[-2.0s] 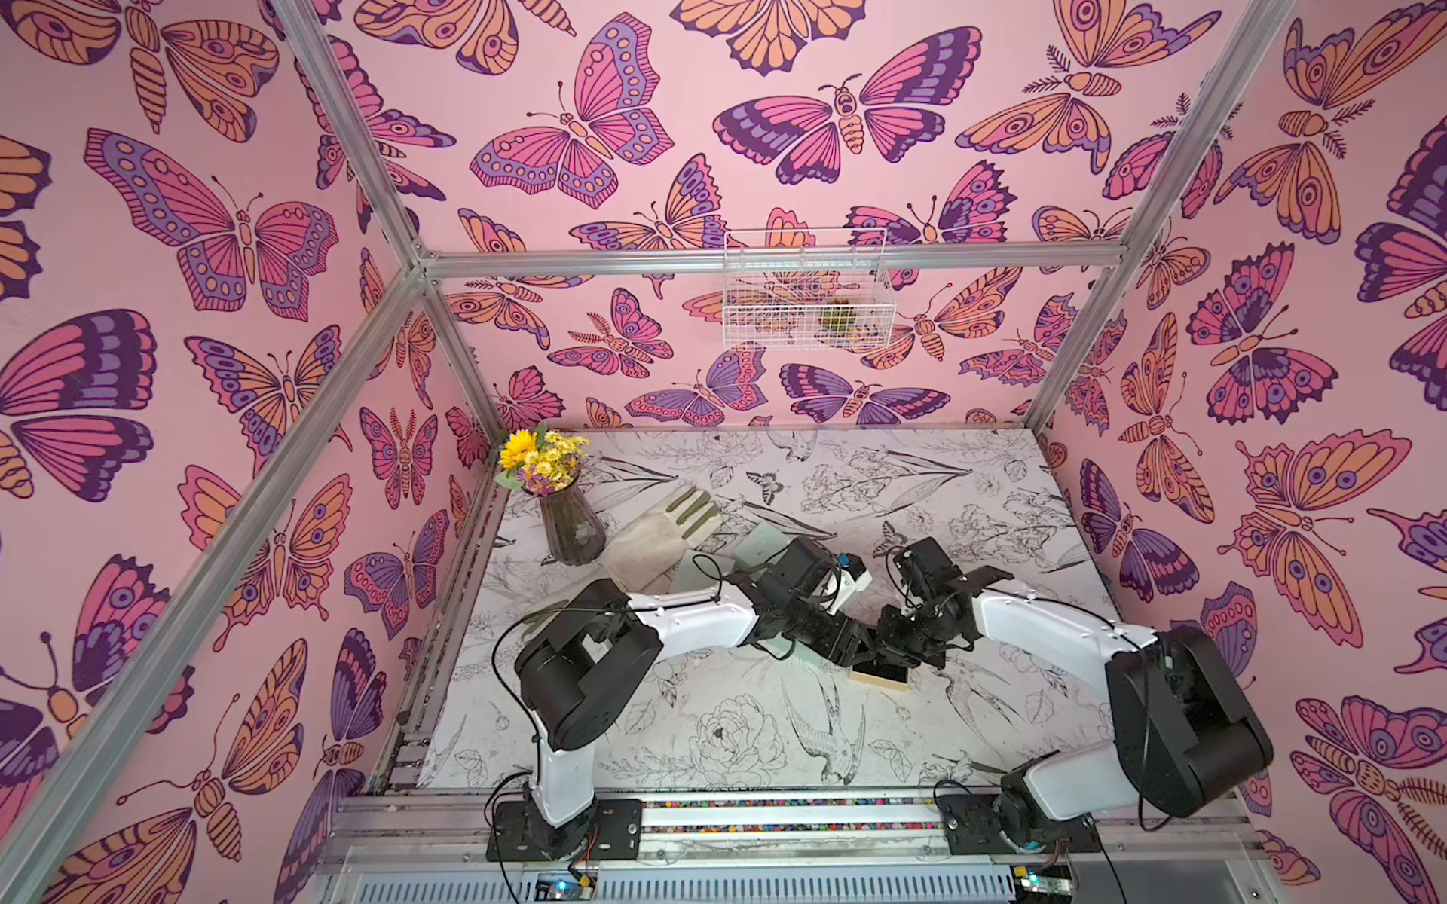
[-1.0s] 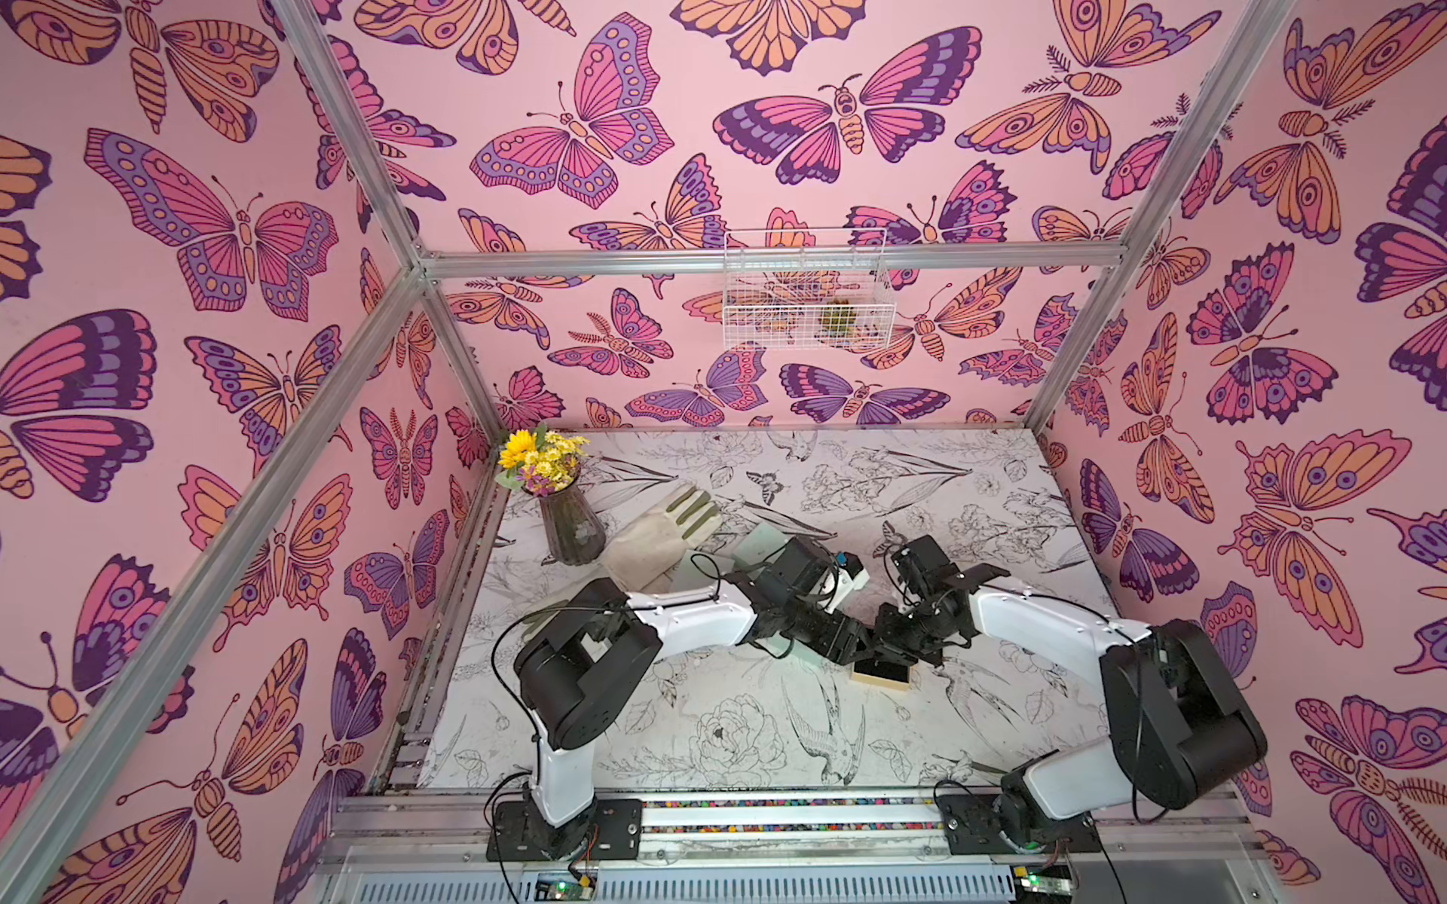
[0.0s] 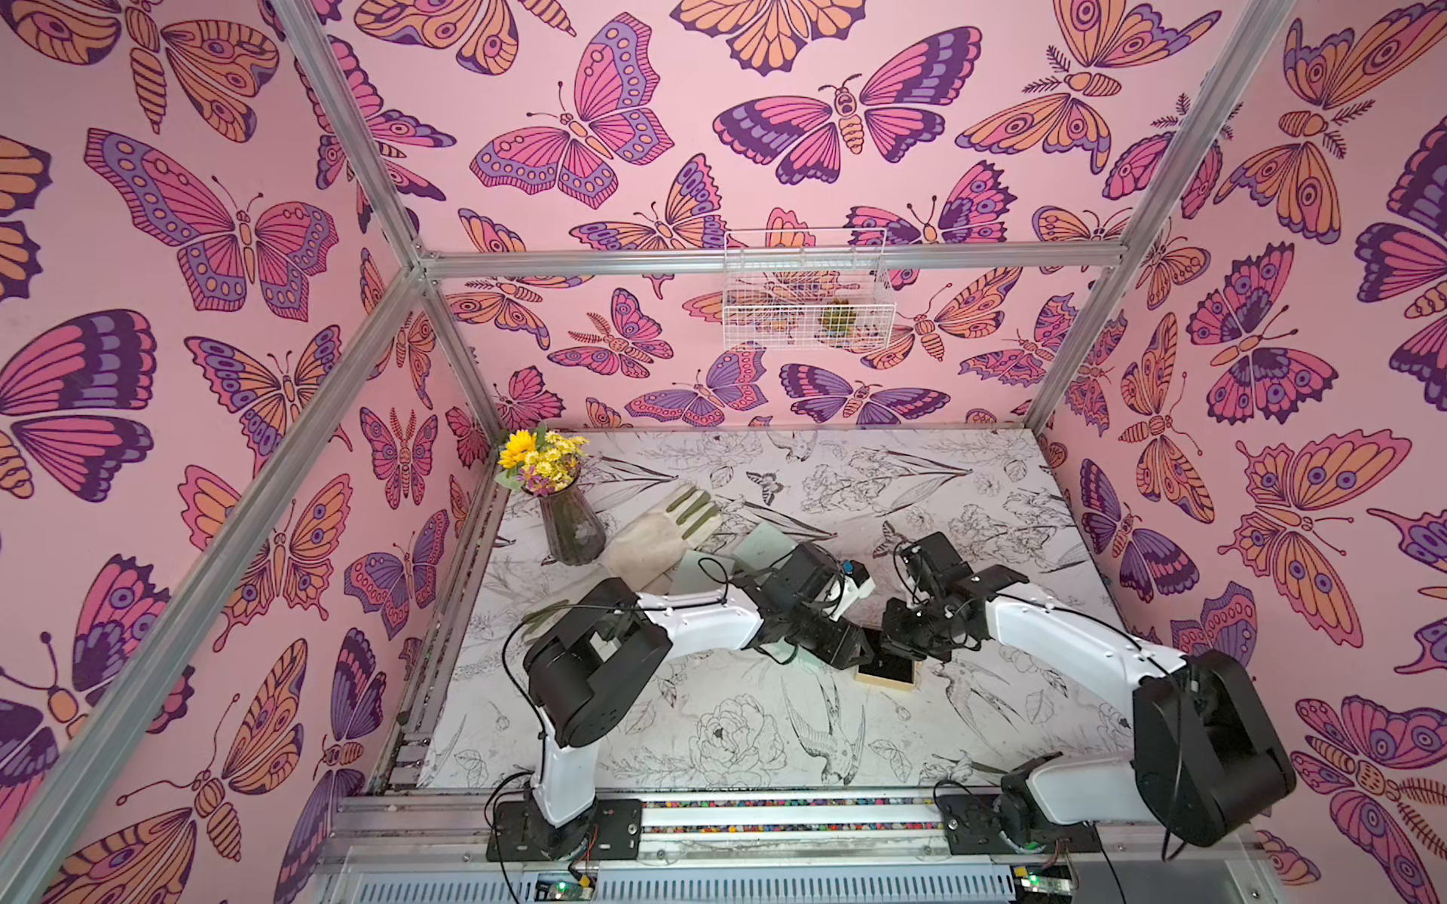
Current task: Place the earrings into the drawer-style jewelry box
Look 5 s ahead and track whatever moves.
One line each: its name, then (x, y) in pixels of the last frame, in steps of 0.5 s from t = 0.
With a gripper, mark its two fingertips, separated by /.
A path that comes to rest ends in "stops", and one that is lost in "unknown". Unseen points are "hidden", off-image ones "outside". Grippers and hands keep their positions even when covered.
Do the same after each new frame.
robot's left gripper: (857, 649)/(873, 659) (853, 651)/(867, 659) (856, 651)/(866, 656) (855, 651)/(863, 654) (850, 653)/(858, 657) (847, 651)/(859, 657) (848, 648)/(862, 655) (848, 649)/(861, 655) (849, 648)/(862, 654) (821, 573)/(855, 585) (792, 577)/(825, 586)
robot's right gripper: (883, 648)/(883, 648) (875, 651)/(883, 654) (880, 658)/(882, 659) (886, 660)/(886, 660) (879, 641)/(879, 641) (874, 645)/(874, 645) (867, 649)/(867, 649) (870, 663)/(870, 663) (874, 662)/(874, 662) (909, 660)/(934, 669) (899, 673)/(922, 683)

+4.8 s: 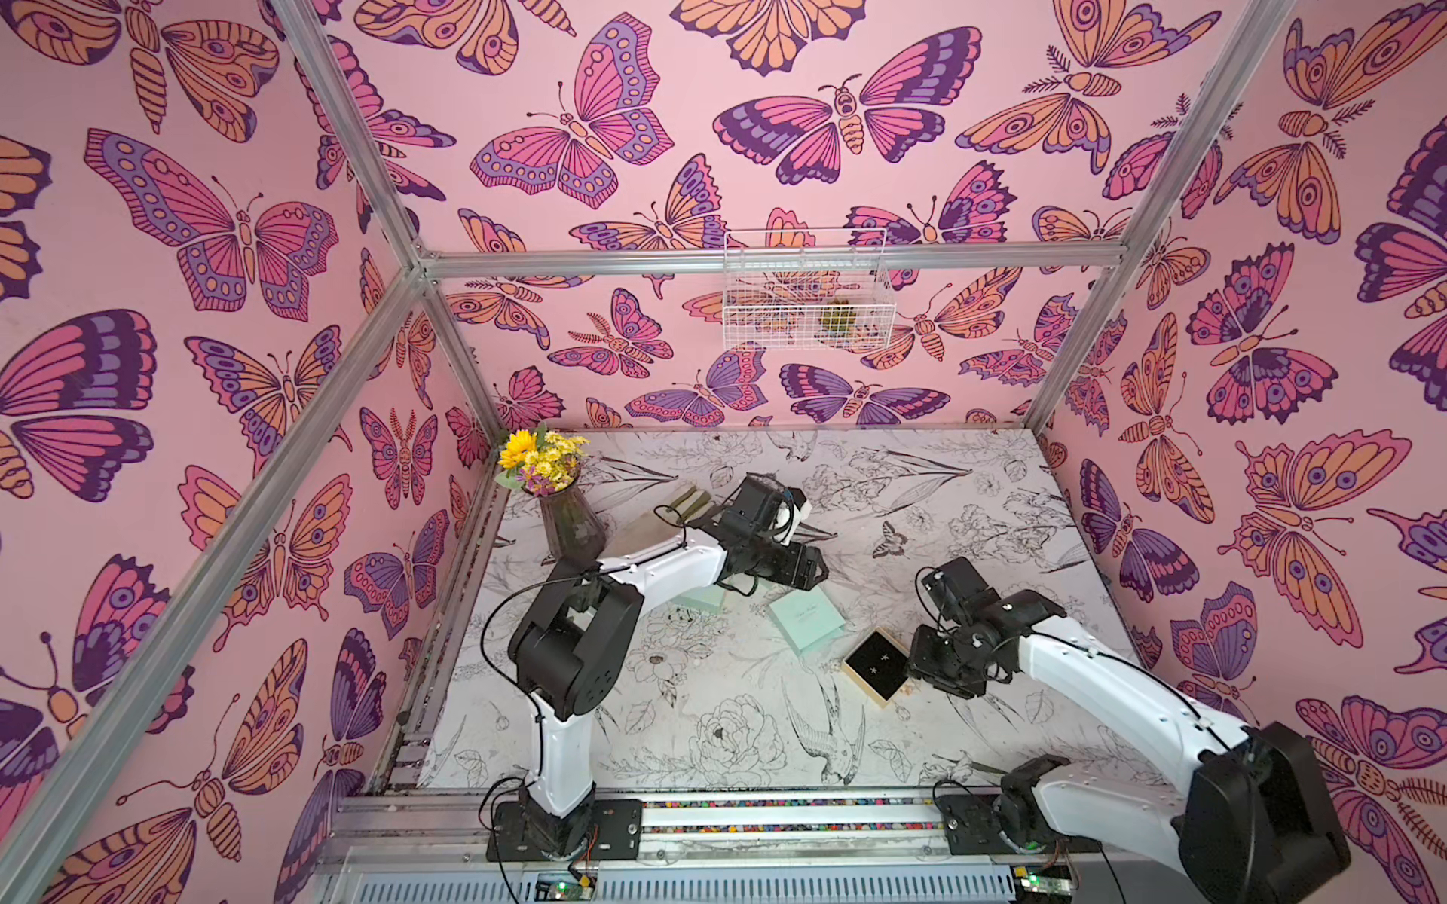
black-lined jewelry drawer: (877, 664) (877, 664) (870, 661) (864, 655) (864, 656) (863, 653) (857, 643) (857, 631) (852, 628) (847, 626) (830, 621)
tiny silver earrings: (877, 662) (877, 662) (870, 659) (864, 655) (864, 656) (862, 651) (857, 640) (857, 629) (852, 626) (847, 624) hidden
robot's left gripper: (794, 566)/(829, 575) (787, 591)/(821, 599) (784, 609)/(817, 616) (785, 610)/(815, 617) (779, 612)/(809, 620) (781, 613)/(810, 622) (780, 615)/(807, 624) (781, 615)/(808, 625) (783, 617)/(810, 627) (779, 614)/(814, 625) (788, 609)/(817, 618)
robot's right gripper: (904, 672)/(931, 683) (901, 676)/(913, 681) (894, 675)/(901, 677) (889, 661)/(890, 662) (892, 658)/(892, 658) (886, 649)/(886, 649) (882, 636)/(882, 636) (882, 625)/(882, 625) (877, 625)/(877, 625) (862, 613)/(880, 617) (877, 629)/(878, 629)

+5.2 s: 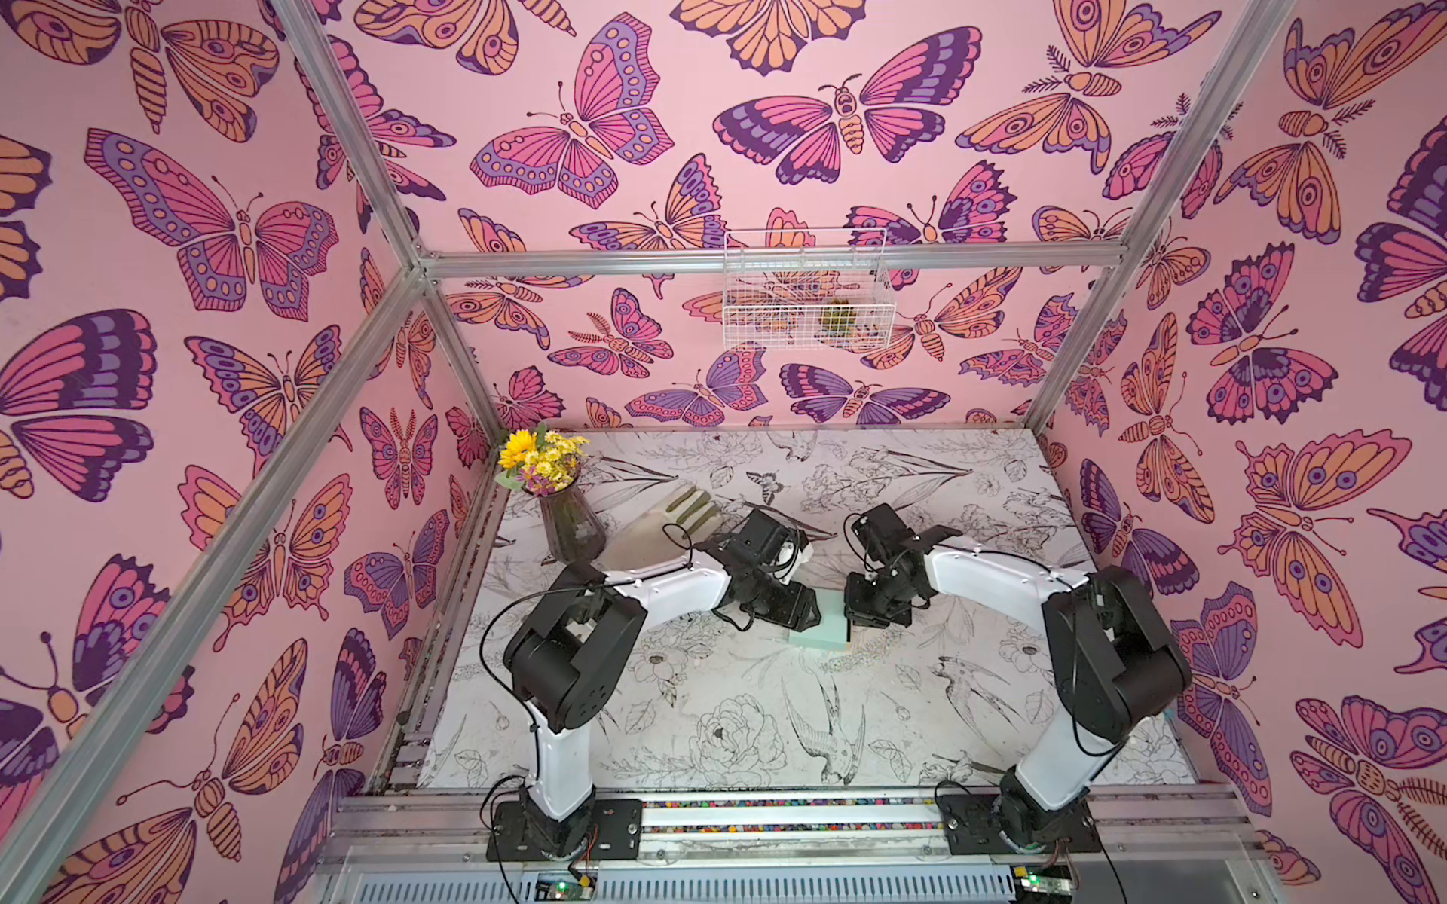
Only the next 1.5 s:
robot's left gripper: (793, 613)/(821, 622) (746, 595)/(794, 605) (569, 562)/(631, 555) (566, 554)/(623, 556)
robot's right gripper: (851, 622)/(852, 622) (873, 602)/(894, 607) (940, 567)/(998, 577) (942, 558)/(997, 562)

